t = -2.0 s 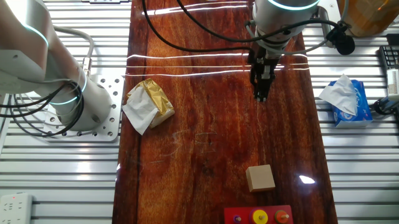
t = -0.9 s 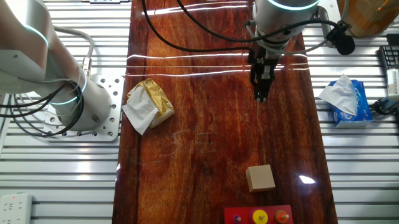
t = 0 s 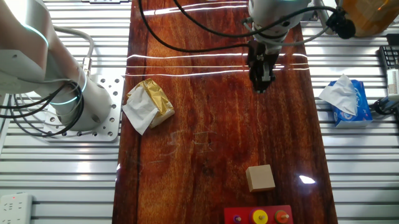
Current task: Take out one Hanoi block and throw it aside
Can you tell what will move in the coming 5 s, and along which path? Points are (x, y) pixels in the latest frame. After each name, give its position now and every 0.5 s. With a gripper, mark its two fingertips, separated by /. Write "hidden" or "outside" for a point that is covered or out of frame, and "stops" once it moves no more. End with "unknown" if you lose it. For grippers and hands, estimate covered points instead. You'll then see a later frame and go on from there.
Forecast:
black robot gripper: (261, 93)/(258, 88) (264, 87)/(257, 79) (266, 109)/(257, 99) (273, 150)/(262, 135) (284, 194)/(270, 174) (291, 223)/(275, 201) (284, 223)/(269, 203) (281, 223)/(266, 202) (281, 223)/(266, 202) (279, 223)/(265, 205) (276, 223)/(264, 206)

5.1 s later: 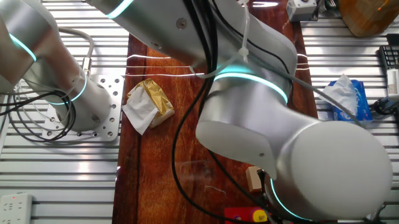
black robot gripper: (275, 223)/(264, 207) (277, 223)/(266, 201) (277, 223)/(267, 201) (276, 223)/(265, 204) (275, 223)/(265, 207) (274, 223)/(265, 210) (272, 223)/(265, 212) (270, 223)/(263, 214) (267, 223)/(262, 213) (263, 223)/(259, 208) (263, 223)/(259, 207)

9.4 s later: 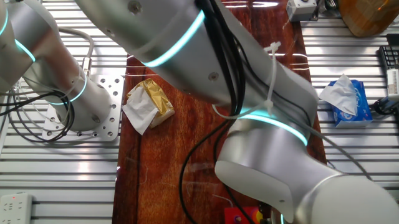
yellow Hanoi disc: (264, 217) (264, 213) (264, 209) (268, 203) (273, 197) (277, 191) (281, 186) stops
black robot gripper: (266, 223)/(262, 210) (266, 220)/(262, 207) (266, 216)/(262, 203) (270, 210)/(267, 197) (274, 203)/(271, 190) (279, 197)/(276, 184) (283, 193)/(280, 180) stops

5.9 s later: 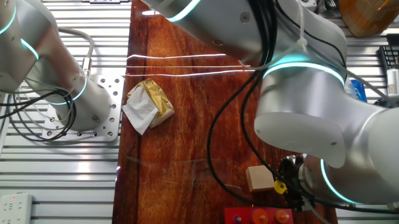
yellow Hanoi disc: (281, 186) (276, 181) (271, 178) (266, 177) stops
black robot gripper: (285, 192)/(279, 180) (280, 187)/(274, 175) (274, 184)/(269, 172) (269, 184)/(264, 171) (266, 184)/(261, 170) (268, 187)/(262, 168) (269, 188)/(262, 167) (272, 183)/(264, 164) (280, 167)/(272, 154) (295, 149)/(287, 139) (307, 135)/(297, 124)

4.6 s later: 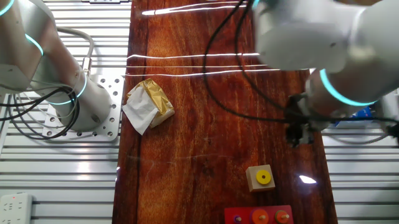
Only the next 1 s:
black robot gripper: (299, 146)/(291, 136) (309, 132)/(298, 121) (309, 134)/(298, 123)

